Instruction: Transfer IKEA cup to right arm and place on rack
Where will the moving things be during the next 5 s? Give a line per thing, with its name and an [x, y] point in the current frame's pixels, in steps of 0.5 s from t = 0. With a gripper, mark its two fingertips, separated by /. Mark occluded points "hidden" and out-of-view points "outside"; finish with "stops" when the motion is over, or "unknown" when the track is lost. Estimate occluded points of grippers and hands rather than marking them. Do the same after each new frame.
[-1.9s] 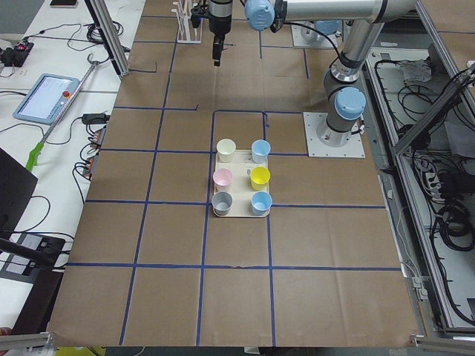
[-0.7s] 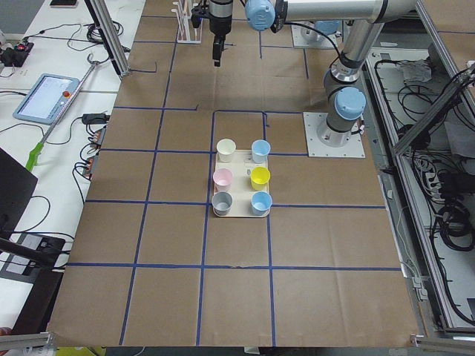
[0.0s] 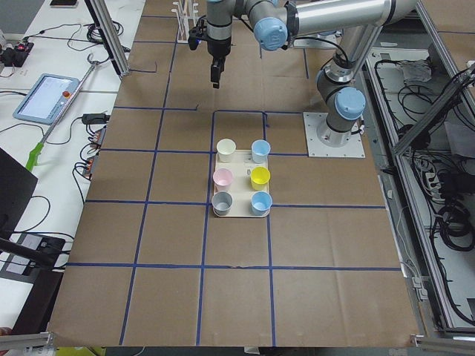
cream cup: [226, 151] [226, 151] [226, 151] [226, 151] [226, 151] [226, 150] [224, 148] [223, 146] [217, 125] [211, 99] [197, 79]
robot's left gripper: [217, 87]/[221, 71] [227, 111]/[230, 94] [234, 120]/[236, 103] [226, 139]/[228, 123] [226, 148]/[228, 132] [227, 149]/[229, 134] [228, 145]/[228, 141] [225, 140]/[225, 140] [224, 116]/[224, 116] [216, 89]/[216, 88] [197, 69]/[197, 68]
robot's right gripper: outside outside outside outside outside outside outside outside [223, 4]/outside [219, 13]/[217, 13] [217, 7]/[218, 15]

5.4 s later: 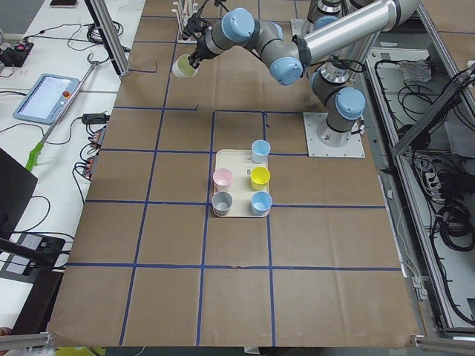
cream cup: [185, 66] [190, 52] [195, 42] [202, 37] [208, 32] [209, 30] [210, 28] [210, 27] [207, 25] stops
robot's left gripper: [191, 60]/[191, 60] [196, 42]/[197, 41] [207, 34]/[207, 34] [211, 30]/[212, 30] [216, 28]/[217, 28] [218, 27]/[219, 27] [219, 26]/[219, 25] [217, 23]/[217, 22] [211, 20]/[211, 20] stops
robot's right gripper: outside/[216, 6] outside/[216, 1] outside outside outside outside/[212, 1] [211, 4]/[217, 19] [213, 16]/[223, 32] [210, 11]/[220, 28] [206, 9]/[216, 27] [200, 12]/[210, 30]

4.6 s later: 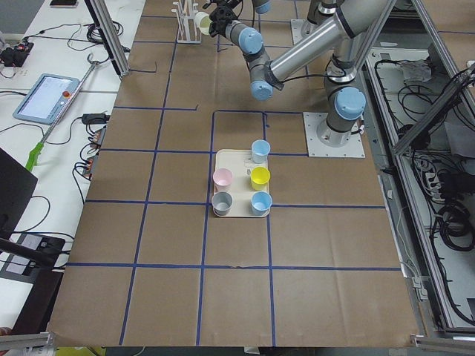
robot's left gripper: [213, 19]/[213, 18] [213, 19]/[213, 18] [213, 18]/[213, 18] [213, 18]/[213, 18] [210, 21]/[216, 14] [207, 23]/[221, 8] [203, 28]/[217, 12] [194, 48]/[204, 28] [189, 74]/[191, 55] [203, 74]/[202, 57] [218, 65]/[219, 50]
robot's right gripper: [204, 10]/[214, 28] [199, 13]/[209, 31] [198, 15]/[208, 32] [197, 18]/[205, 31] [197, 17]/[205, 30] [196, 16]/[204, 28] [186, 5]/[193, 18] outside/[182, 1] outside outside outside

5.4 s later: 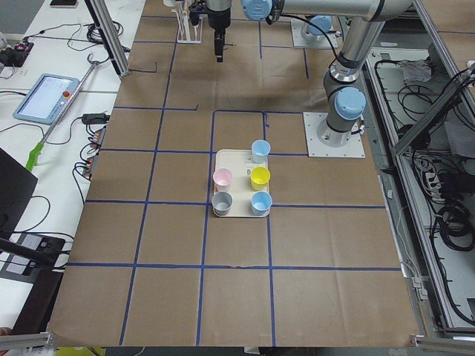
cream cup: [169, 1] [171, 4] [172, 7] [174, 12] [176, 17] stops
light blue cup: [260, 151] [260, 151] [260, 151] [260, 151] [260, 151] [260, 151] [260, 151] [260, 151] [260, 151] [252, 144] [243, 136]
robot's left gripper: [221, 63]/[222, 48] [231, 84]/[231, 68] [251, 105]/[249, 87] [256, 117]/[255, 99] [256, 129]/[256, 112] [257, 138]/[258, 122] [262, 148]/[262, 130] [264, 149]/[263, 132] [264, 146]/[264, 140] [260, 144]/[260, 143] [245, 129]/[245, 129]
robot's right gripper: outside [168, 4]/outside [170, 7]/outside [170, 6]/outside outside outside outside outside outside outside outside/[189, 1]

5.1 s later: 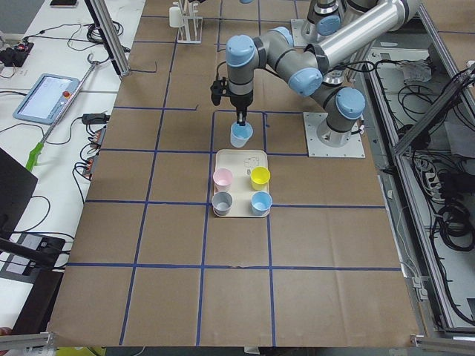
light blue cup: [241, 134] [211, 97] [189, 74] [173, 65] [178, 50] [186, 41] [192, 34] [195, 29] stops
robot's left gripper: [242, 124]/[242, 123] [217, 89]/[217, 88] [192, 63]/[192, 63] [183, 60]/[183, 59] [182, 45]/[183, 45] [197, 42]/[198, 41] [202, 32]/[203, 32] [206, 26]/[206, 26] stops
robot's right gripper: outside/[189, 1] outside outside/[189, 0] outside/[194, 3] outside/[198, 4] outside/[198, 4] outside/[197, 8] outside/[196, 16] [186, 6]/[195, 23] [187, 13]/[196, 29] [189, 15]/[198, 32]

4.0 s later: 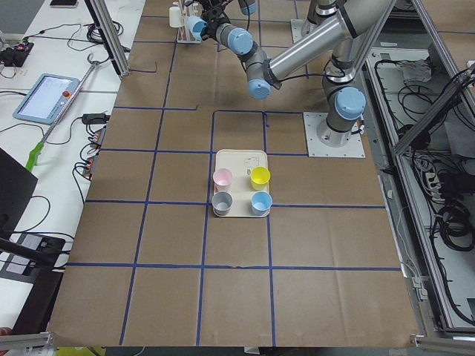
light blue cup: [197, 27] [197, 27] [197, 27] [197, 27] [197, 27] [197, 27] [197, 27] [196, 26] [194, 24] [193, 21] [190, 14]
robot's left gripper: [206, 25]/[207, 25] [206, 25]/[207, 25] [206, 25]/[207, 25] [206, 25]/[207, 25] [206, 25]/[207, 25] [206, 25]/[207, 25] [206, 25]/[207, 25] [206, 25]/[207, 24] [201, 29]/[213, 19] [196, 35]/[211, 21] [189, 54]/[202, 38]
robot's right gripper: [186, 7]/[195, 24] [188, 13]/[197, 29] [189, 16]/[199, 32] [189, 16]/[198, 33] [188, 18]/[198, 35] [189, 19]/[198, 35] [190, 22]/[197, 35] [190, 23]/[197, 35] [190, 23]/[197, 35] [186, 19]/[193, 32] [180, 3]/[186, 16]

